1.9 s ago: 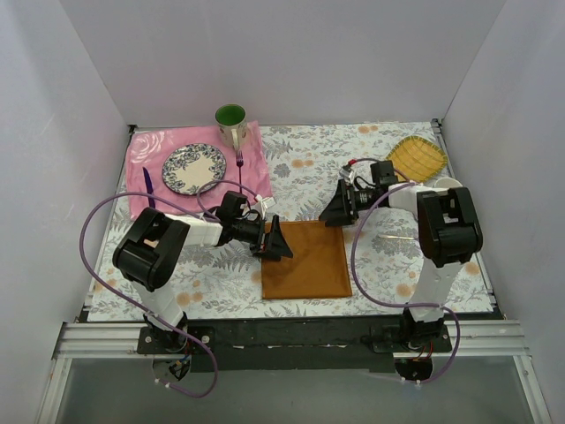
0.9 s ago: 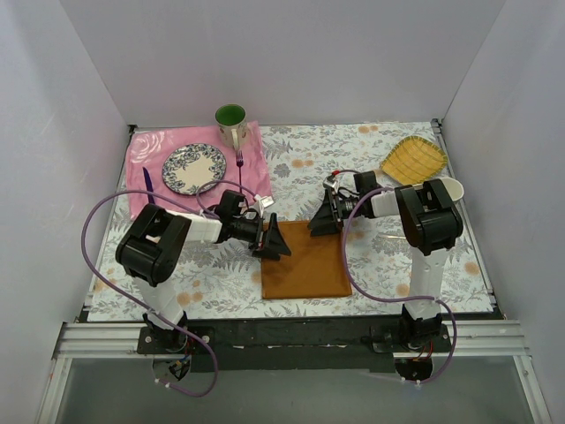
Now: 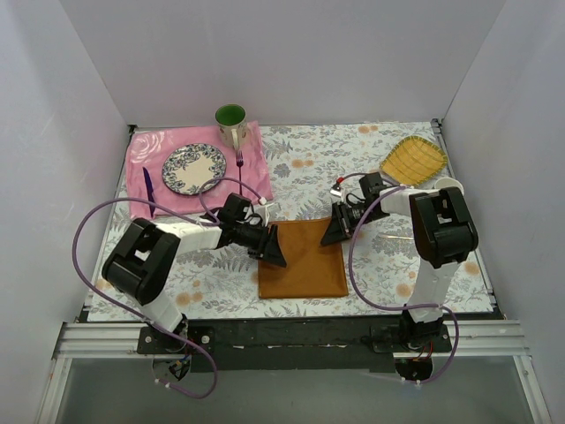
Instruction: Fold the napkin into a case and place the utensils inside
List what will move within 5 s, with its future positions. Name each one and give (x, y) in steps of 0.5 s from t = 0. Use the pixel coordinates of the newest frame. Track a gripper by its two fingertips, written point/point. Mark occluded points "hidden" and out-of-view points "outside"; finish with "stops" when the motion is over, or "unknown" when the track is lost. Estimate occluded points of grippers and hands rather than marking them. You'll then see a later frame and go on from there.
robot's left gripper: (282, 264)/(287, 265) (272, 262)/(277, 262) (275, 243)/(280, 247) (264, 223)/(272, 233) (255, 211)/(267, 219) (252, 216)/(264, 222) (252, 217)/(264, 223) (260, 215)/(269, 222) (298, 208)/(304, 218) (309, 217)/(315, 229) (320, 217)/(325, 230)
robot's right gripper: (321, 243)/(322, 243) (321, 240)/(322, 240) (327, 239)/(328, 239) (332, 219)/(338, 216) (336, 215)/(344, 212) (330, 220)/(335, 218) (332, 222)/(338, 221) (336, 225)/(339, 225) (340, 227)/(341, 228) (337, 228)/(338, 228) (336, 227)/(336, 227)

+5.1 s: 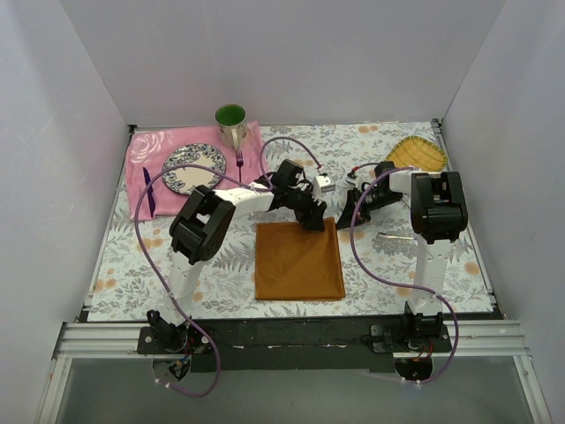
robot's left gripper: (321, 218)/(325, 230) (328, 222)/(331, 230) (328, 226)/(330, 234) (303, 192)/(313, 207) (261, 208)/(271, 216) (252, 222)/(262, 229) (258, 227)/(265, 233) (260, 229)/(263, 231) (257, 223)/(267, 231) (251, 214)/(264, 222) (252, 214)/(265, 222)
robot's right gripper: (335, 227)/(335, 227) (335, 228)/(335, 228) (335, 227)/(335, 227) (337, 214)/(340, 215) (335, 210)/(341, 209) (332, 220)/(335, 219) (333, 222)/(334, 222) (332, 221)/(332, 221) (330, 219)/(330, 219) (324, 225)/(324, 225) (328, 226)/(330, 222)

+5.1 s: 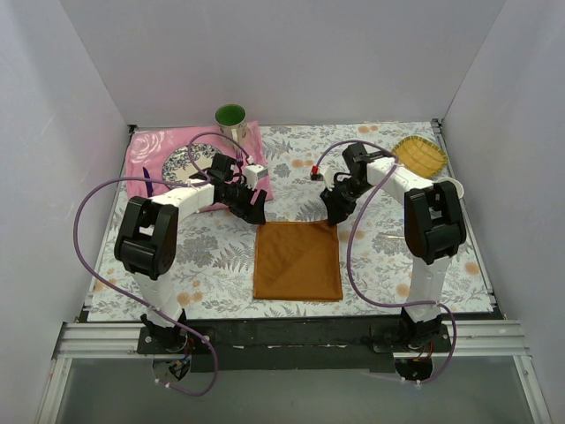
robot's left gripper: (252, 214)/(265, 222) (253, 214)/(265, 222) (252, 213)/(265, 222) (256, 209)/(266, 218) (259, 212)/(266, 224) (307, 249)/(306, 263) (333, 275)/(327, 286) (338, 272)/(331, 283) (340, 274)/(331, 285) (340, 276)/(333, 283) (335, 280)/(334, 282)
robot's right gripper: (329, 225)/(331, 221) (332, 228)/(334, 225) (331, 228)/(331, 228) (325, 223)/(325, 223) (327, 229)/(332, 224) (344, 230)/(347, 231) (337, 233)/(340, 234) (335, 231)/(337, 232) stops

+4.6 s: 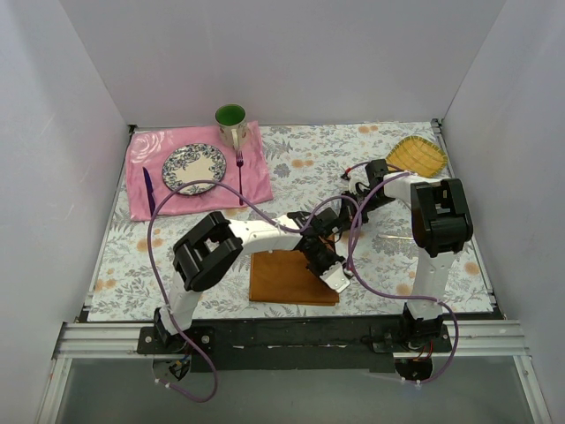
brown cloth napkin: (294, 263) (294, 263) (294, 263) (295, 264) (295, 264) (295, 264) (294, 261) (290, 244) (289, 237) stops
robot's left gripper: (338, 278)/(332, 284) (335, 281)/(334, 282) (334, 286)/(332, 287) (339, 277)/(330, 285) (292, 204)/(293, 220) (266, 240)/(274, 240) (279, 262)/(289, 257) (267, 244)/(276, 235) (283, 244)/(289, 240) (285, 269)/(293, 253) (273, 265)/(282, 251)
robot's right gripper: (334, 231)/(334, 231) (334, 232)/(334, 232) (333, 232)/(333, 232) (332, 221)/(335, 221) (333, 197)/(338, 196) (326, 221)/(331, 218) (309, 268)/(314, 268) (302, 247)/(308, 249) (295, 249)/(298, 249) (291, 262)/(296, 269) (307, 257)/(310, 265)

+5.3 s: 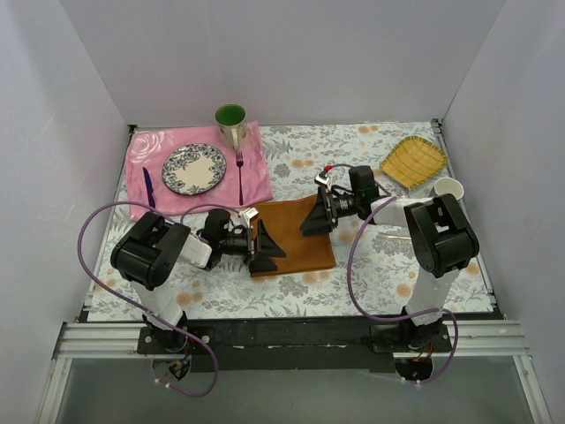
brown cloth napkin: (290, 237) (290, 238) (290, 252) stops
robot's left gripper: (277, 268)/(286, 255) (277, 270)/(287, 257) (273, 275)/(284, 262) (267, 185)/(285, 196) (266, 203)/(273, 208) (259, 207)/(268, 212) (260, 211)/(267, 214) (246, 200)/(261, 204) (242, 197)/(257, 203) (239, 197)/(254, 203) (239, 200)/(253, 207)
robot's right gripper: (299, 228)/(302, 234) (298, 217)/(301, 226) (301, 244)/(304, 251) (309, 197)/(314, 196) (328, 216)/(333, 215) (328, 220)/(330, 219) (325, 218)/(325, 218) (322, 215)/(322, 215) (313, 235)/(313, 235) (316, 254)/(316, 254) (317, 261)/(317, 261)

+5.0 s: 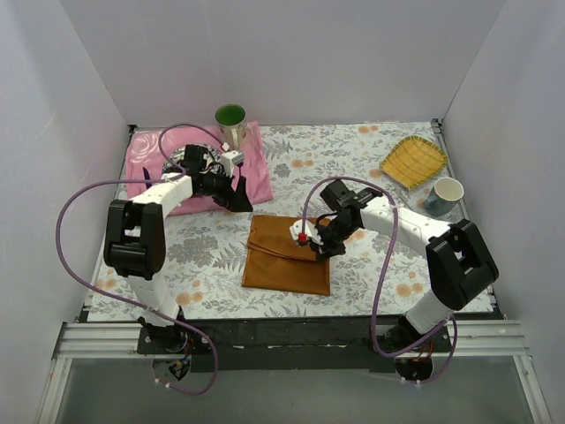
robot's left gripper: (240, 202)/(253, 209) (246, 228)/(246, 252) (257, 237)/(253, 259) (259, 236)/(255, 254) (260, 240)/(257, 256) (259, 243)/(258, 247) (262, 253)/(262, 255) (256, 258)/(256, 261) (254, 250)/(254, 252) (249, 248)/(249, 251) (252, 257)/(252, 259)
robot's right gripper: (317, 261)/(317, 261) (317, 265)/(317, 265) (317, 259)/(317, 259) (316, 249)/(316, 249) (317, 244)/(317, 244) (318, 245)/(318, 245) (322, 250)/(322, 250) (322, 249)/(322, 249) (319, 247)/(319, 247) (313, 243)/(313, 243) (317, 250)/(317, 250)

